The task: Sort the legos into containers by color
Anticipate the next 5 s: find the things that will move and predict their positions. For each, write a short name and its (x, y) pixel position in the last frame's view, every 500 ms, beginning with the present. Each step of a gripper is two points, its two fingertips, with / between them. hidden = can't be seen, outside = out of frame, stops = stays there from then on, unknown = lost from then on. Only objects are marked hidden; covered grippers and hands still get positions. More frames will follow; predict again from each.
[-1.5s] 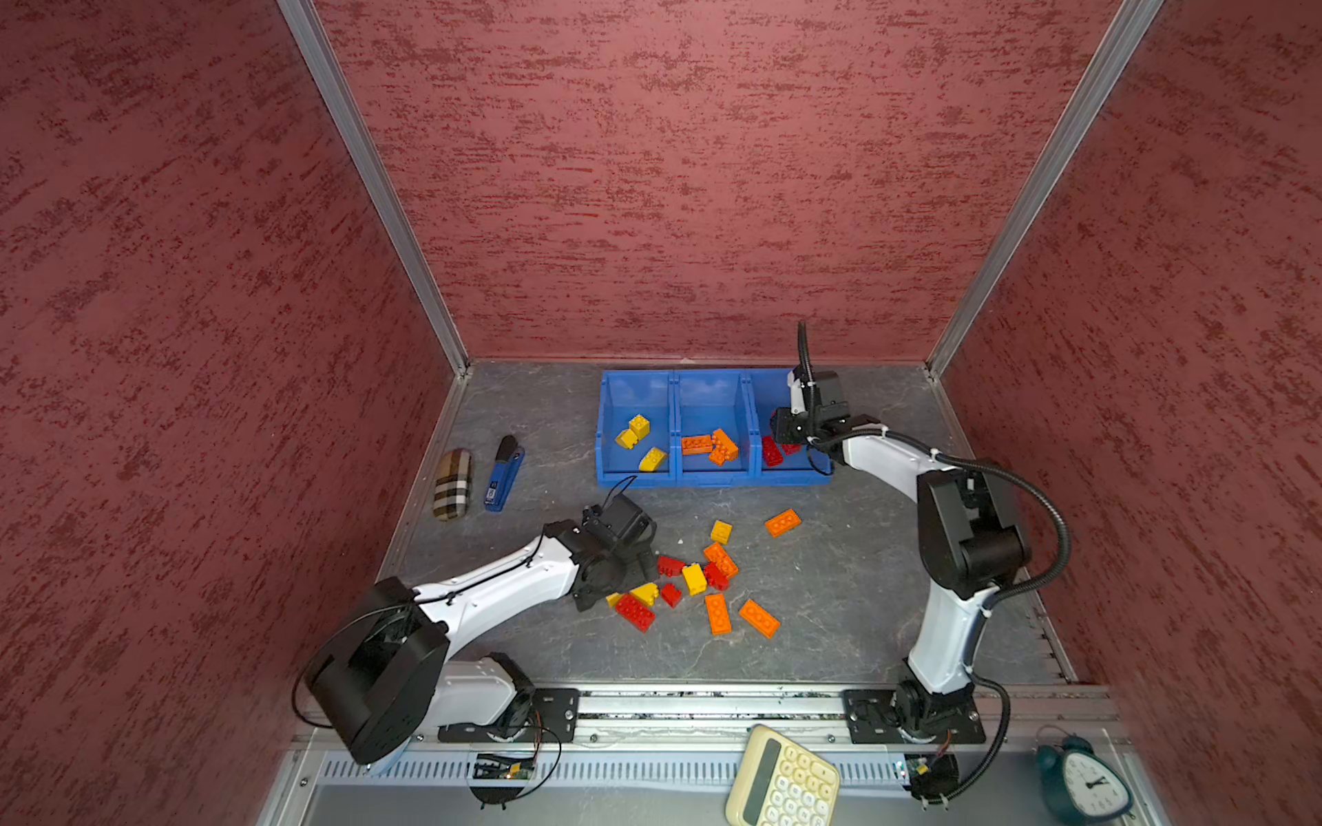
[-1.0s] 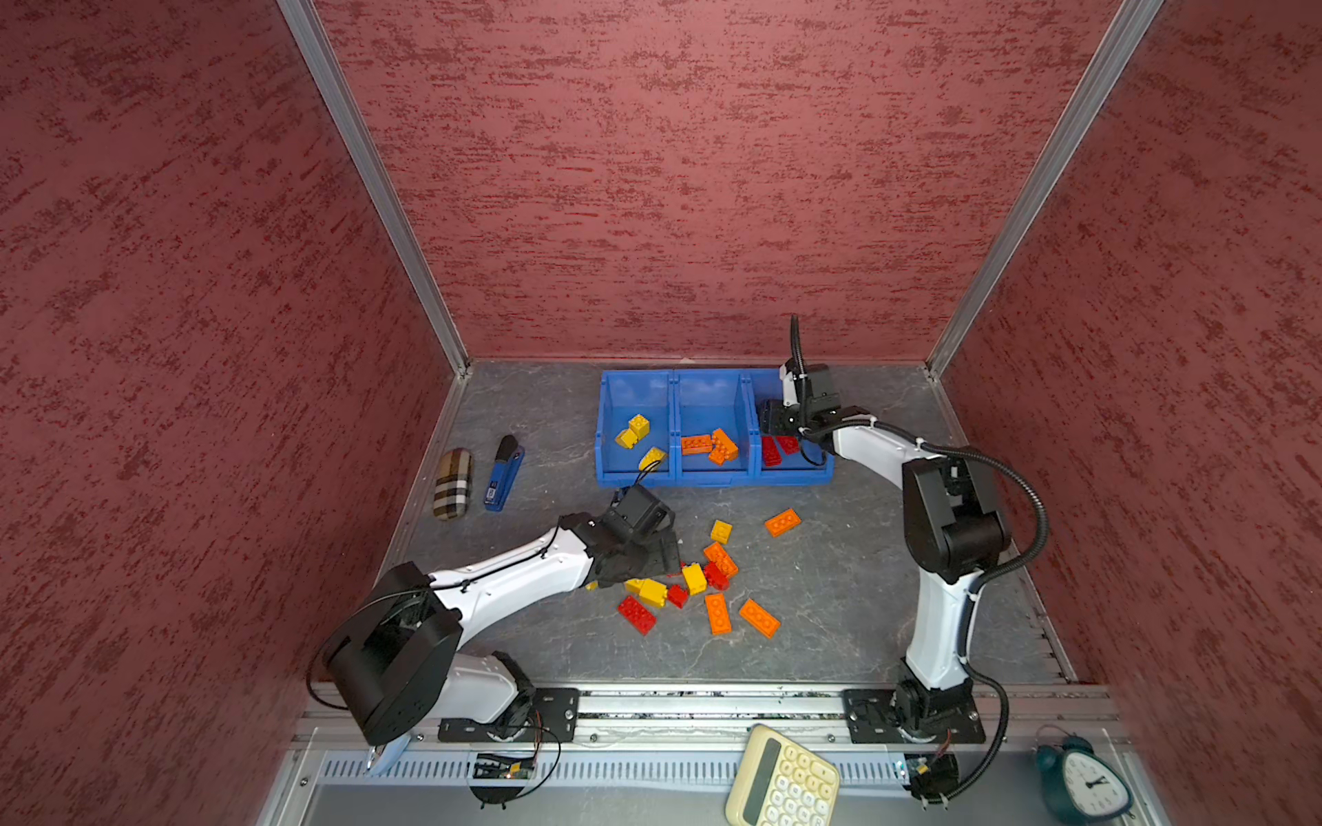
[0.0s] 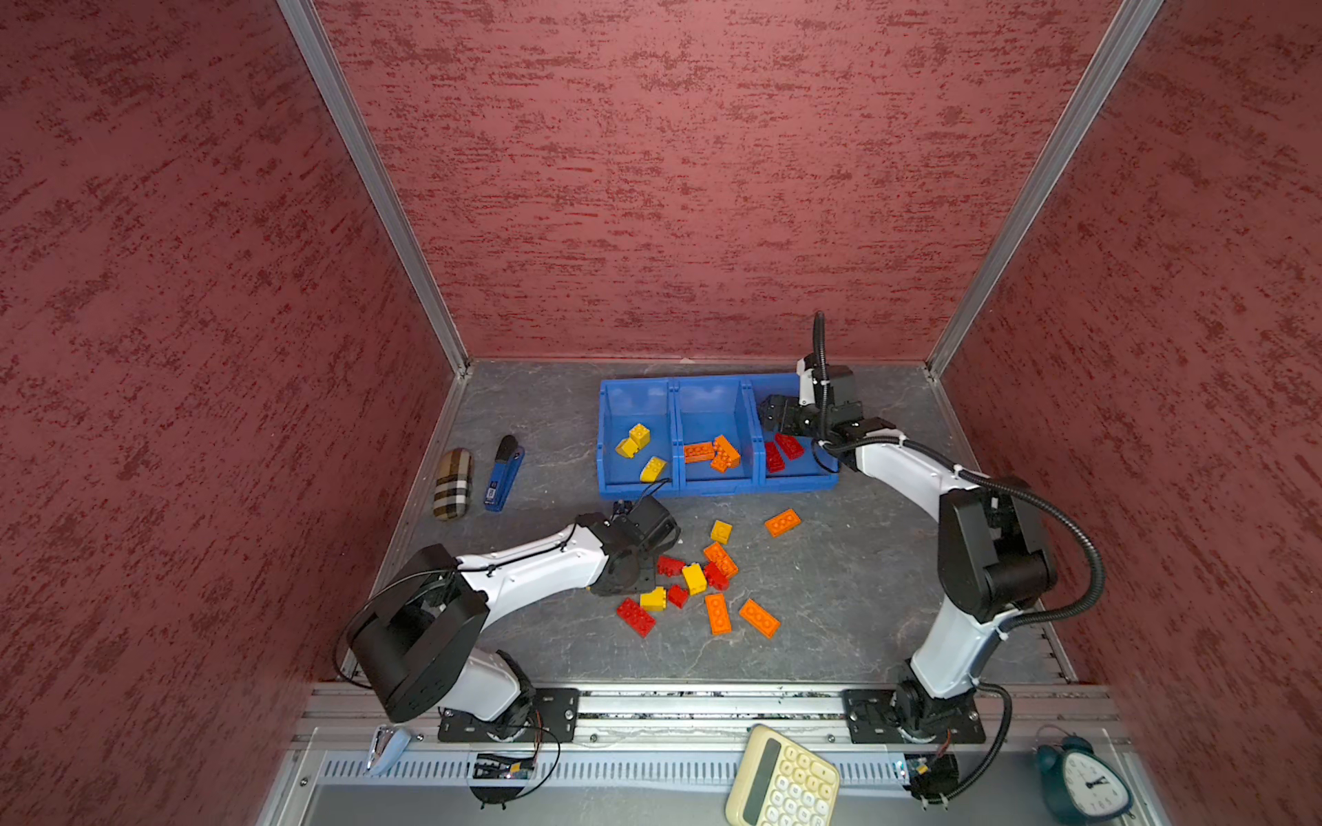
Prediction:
robot's left gripper: (619, 582)/(642, 581) (621, 569)/(637, 568) (633, 480)/(649, 478) (638, 434)/(653, 432) (643, 413)/(665, 411) (615, 444)/(661, 442) (564, 572)/(611, 544) (577, 590)/(610, 566) (584, 583)/(604, 570) (605, 523)/(626, 515) (634, 454)/(654, 451)
robot's right gripper: (763, 406)/(804, 411) (751, 416)/(790, 419) (717, 447)/(757, 445) (717, 447)/(760, 447) (734, 433)/(779, 433) (737, 431)/(783, 430) (734, 428)/(780, 427) (733, 427)/(779, 426) (733, 429)/(778, 427) (741, 426)/(787, 423) (751, 428)/(797, 425)

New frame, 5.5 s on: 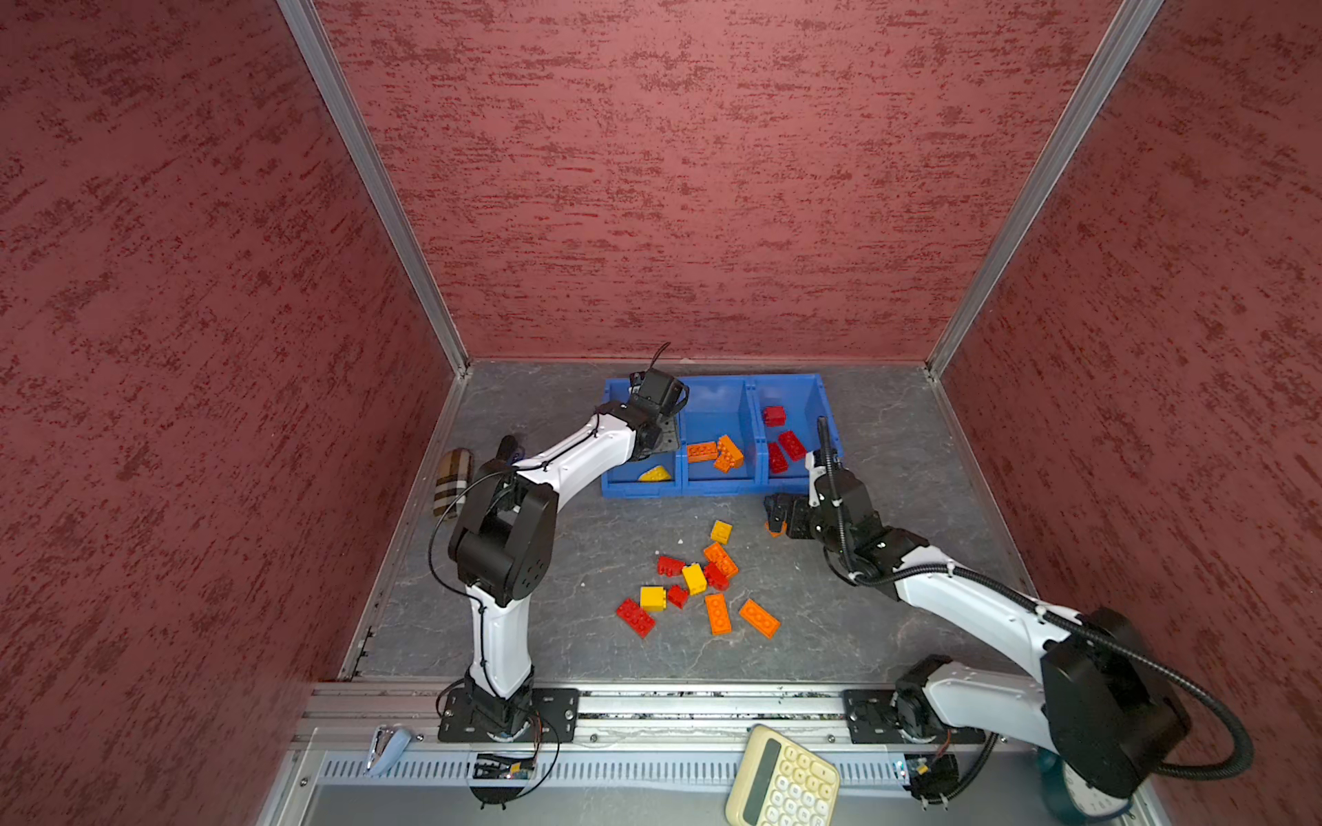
orange lego brick: (783, 522) hidden hidden hidden hidden hidden (702, 432) stops
robot's left gripper: (637, 440)/(668, 435) (624, 447)/(667, 439) (620, 452)/(666, 443) (618, 458)/(664, 449) (618, 452)/(665, 443) (608, 458)/(656, 448) (604, 466)/(651, 455) (606, 465)/(653, 454) (615, 467)/(662, 456) (621, 460)/(669, 450) (630, 468)/(679, 467)
robot's right gripper: (764, 501)/(809, 503) (760, 512)/(804, 509) (749, 525)/(788, 518) (758, 529)/(787, 523) (728, 495)/(755, 486) (693, 427)/(721, 420) (698, 441)/(735, 431) (728, 542)/(763, 527) (737, 621)/(766, 605) (758, 620)/(773, 612) (745, 556)/(761, 552)

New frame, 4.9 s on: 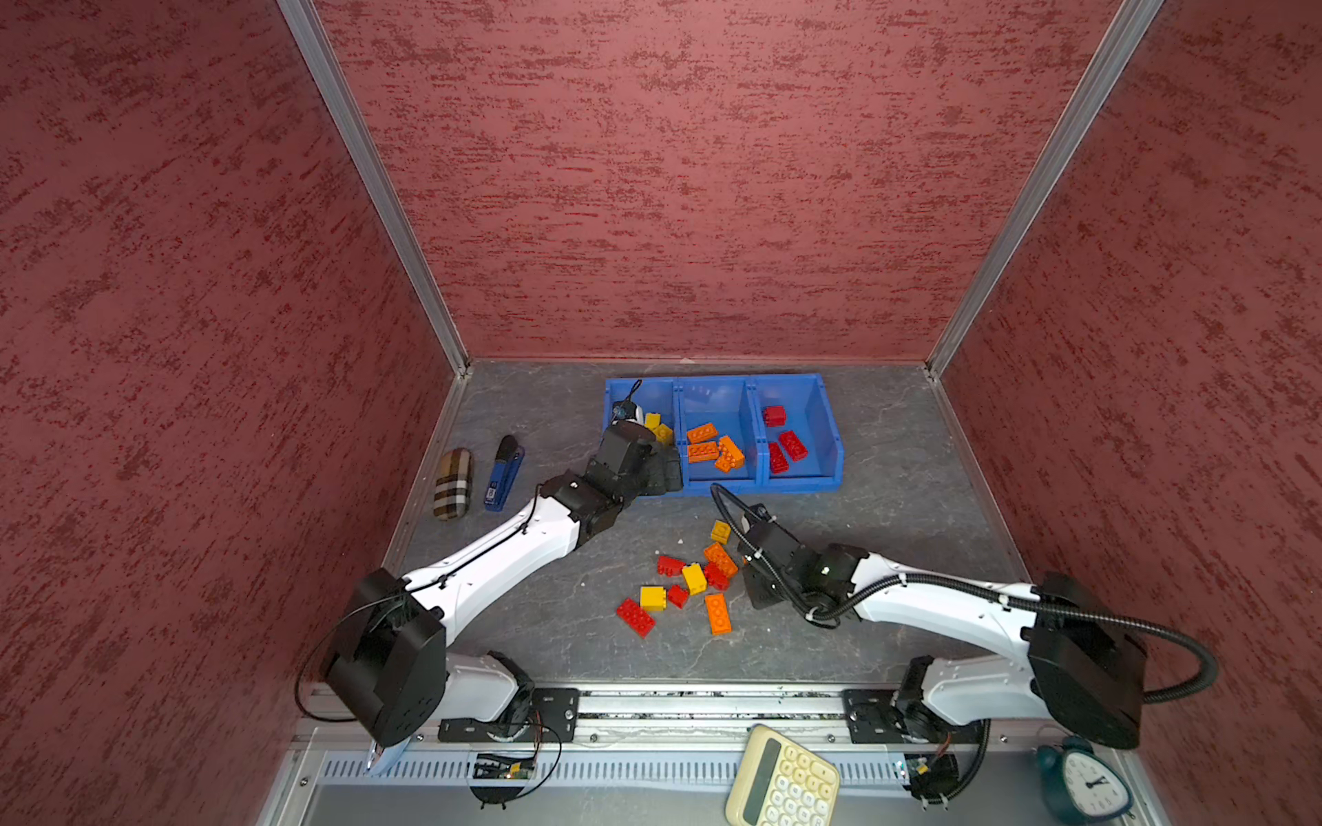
red lego brick: (671, 564) (671, 564) (671, 564) (671, 564) (671, 564) (671, 564) (671, 564) (680, 550) (734, 484) (786, 436) (774, 425)
robot's left gripper: (629, 462)/(679, 458) (622, 466)/(670, 468) (616, 472)/(665, 473) (613, 508)/(662, 512) (626, 544)/(674, 553) (556, 537)/(605, 516) (551, 547)/(600, 523) (555, 546)/(604, 524) (621, 512)/(671, 508) (663, 510)/(711, 519) (650, 539)/(698, 552)
robot's right gripper: (749, 577)/(764, 571) (717, 458)/(732, 455) (703, 412)/(716, 409) (700, 427)/(729, 418) (704, 462)/(742, 443) (672, 583)/(687, 548) (662, 577)/(670, 554) (668, 570)/(672, 558) (740, 482)/(748, 474) (783, 432)/(792, 430) (771, 422)/(793, 420)

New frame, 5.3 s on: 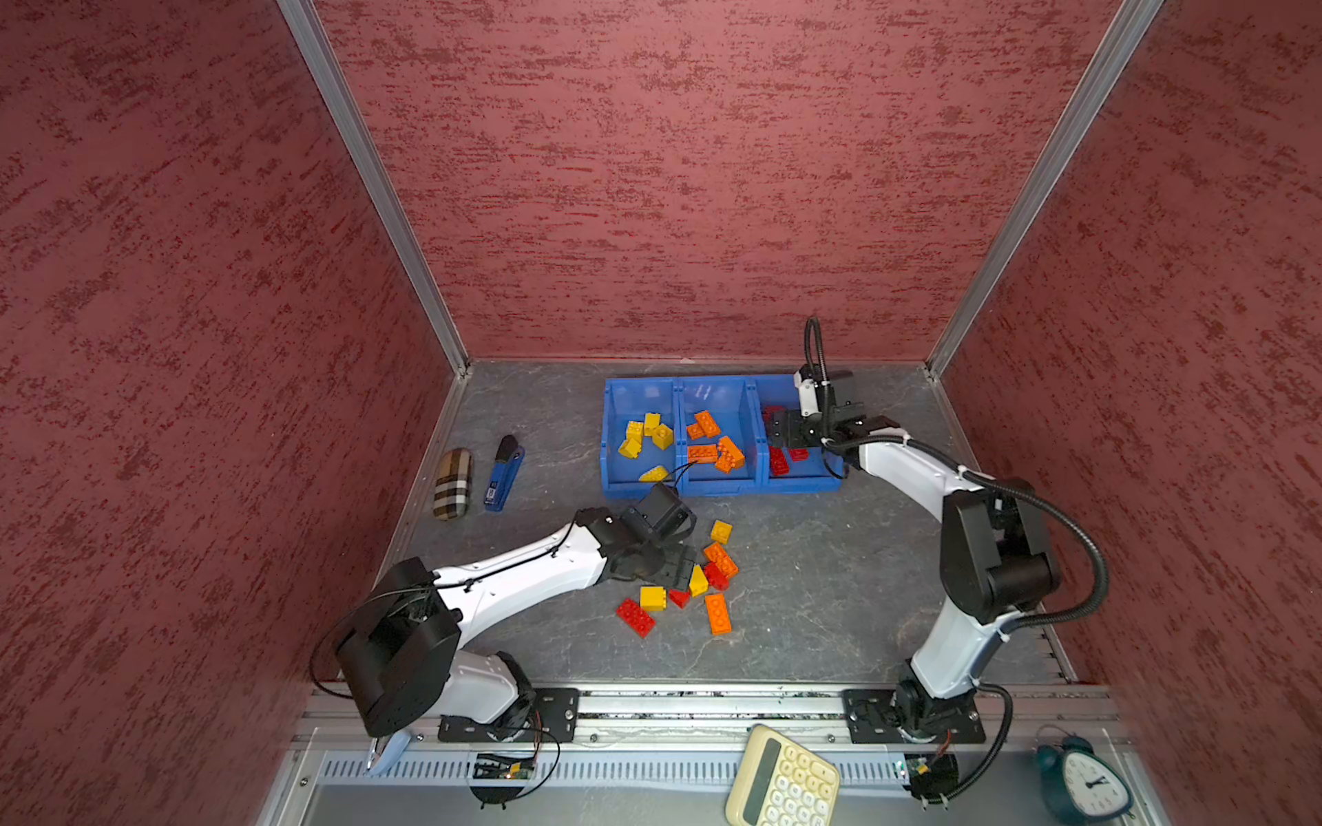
robot's left gripper: (645, 559)/(689, 572) (644, 587)/(675, 593) (639, 584)/(676, 591) (634, 591)/(664, 599) (640, 597)/(670, 608) (647, 592)/(668, 599) (628, 469)/(649, 468) (640, 431)/(660, 430) (638, 435)/(677, 436) (623, 449)/(673, 449) (615, 450)/(665, 447)
robot's right gripper: (770, 425)/(812, 423) (779, 418)/(823, 420) (779, 416)/(822, 419) (782, 429)/(825, 429) (778, 432)/(820, 432) (764, 436)/(805, 430) (727, 445)/(768, 430) (746, 447)/(789, 438) (730, 514)/(763, 505) (704, 553)/(731, 544) (715, 555)/(737, 547)

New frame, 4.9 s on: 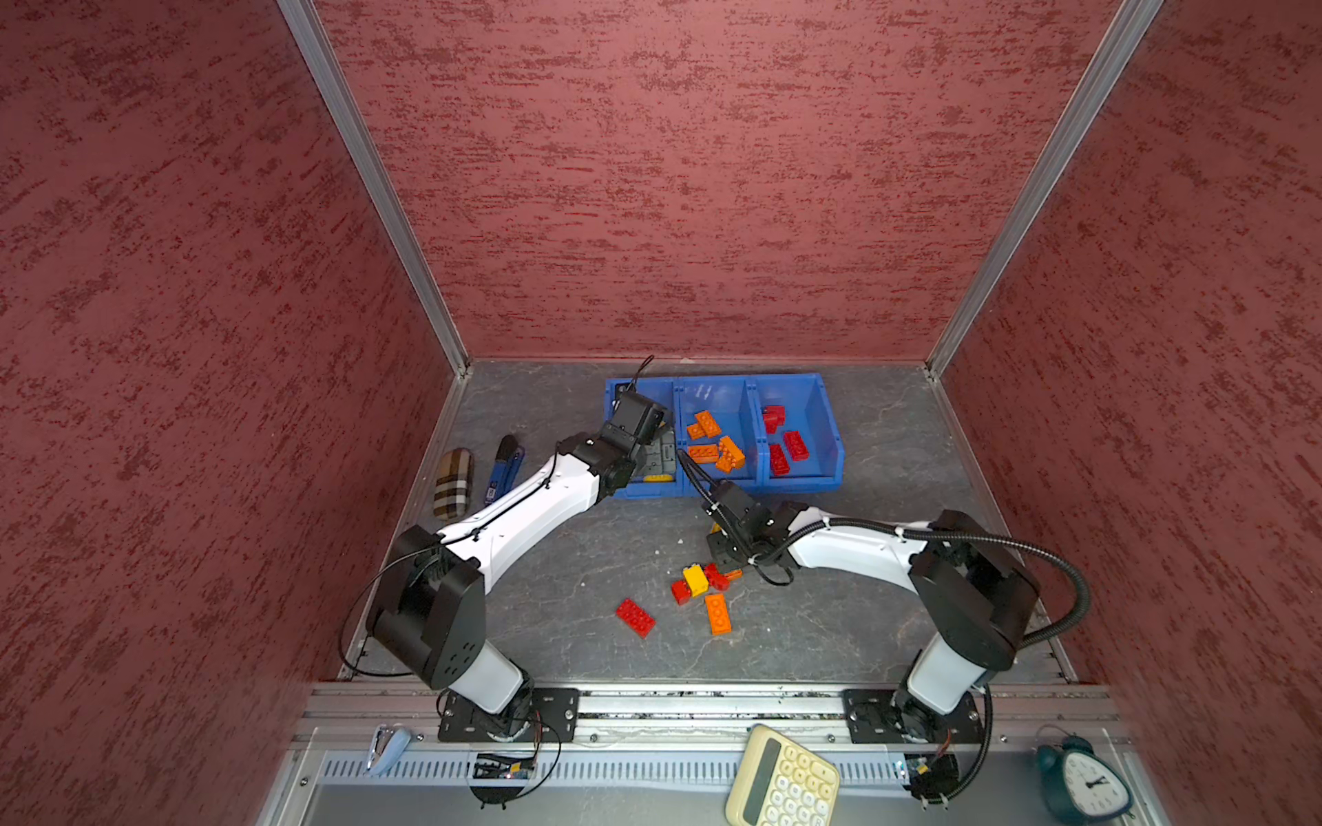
orange lego brick: (727, 562) (726, 526) (725, 489) (719, 472) (709, 466) stops
robot's left gripper: (614, 451)/(665, 448) (617, 449)/(667, 445) (615, 455)/(665, 450) (606, 459)/(657, 453) (599, 481)/(650, 476) (641, 507)/(690, 515) (687, 515)/(733, 531) (711, 522)/(738, 533) (715, 527)/(733, 535) (707, 510)/(722, 516) (645, 447)/(661, 447)
robot's right gripper: (713, 554)/(736, 546) (729, 570)/(745, 563) (730, 543)/(744, 535) (711, 439)/(725, 436) (703, 442)/(734, 435) (728, 495)/(769, 503) (740, 507)/(778, 519) (751, 512)/(785, 527) (781, 510)/(813, 534) (786, 519)/(815, 542) (767, 520)/(798, 541)

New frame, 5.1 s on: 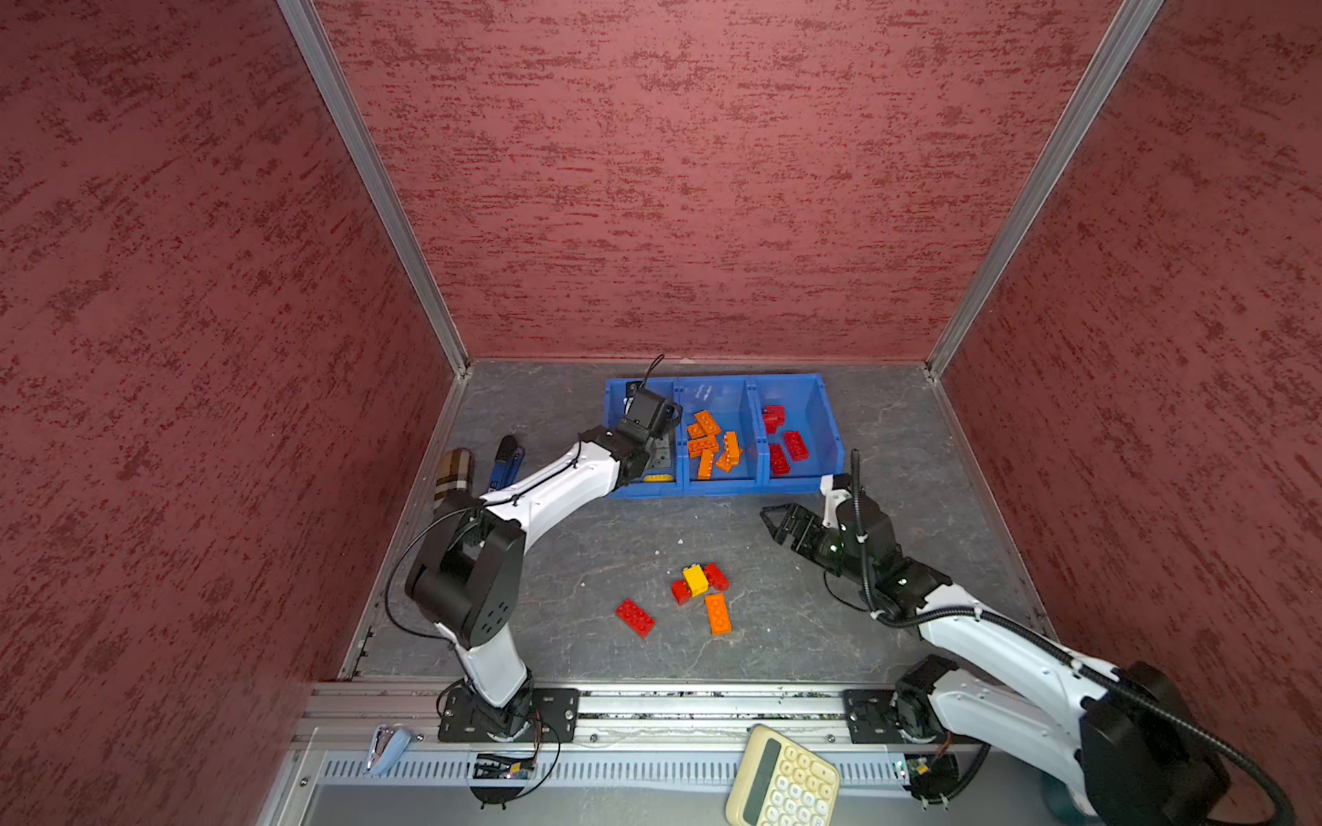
red lego brick: (715, 576) (715, 576) (715, 576) (721, 559) (731, 538) (781, 468) (788, 428) (777, 438) stops
robot's left gripper: (640, 446)/(655, 445) (641, 447)/(669, 445) (624, 446)/(672, 439) (614, 450)/(663, 442) (613, 452)/(662, 443) (624, 454)/(674, 448) (625, 456)/(675, 450) (636, 463)/(686, 465) (662, 490)/(707, 514) (685, 551)/(715, 585) (689, 565)/(708, 589)
robot's right gripper: (763, 511)/(795, 530) (749, 515)/(787, 514) (714, 564)/(744, 546) (710, 586)/(726, 572) (726, 547)/(735, 541) (801, 466)/(811, 466) (784, 430)/(796, 431) (775, 433)/(801, 436) (775, 437)/(814, 445) (771, 456)/(806, 468) (769, 456)/(804, 469)

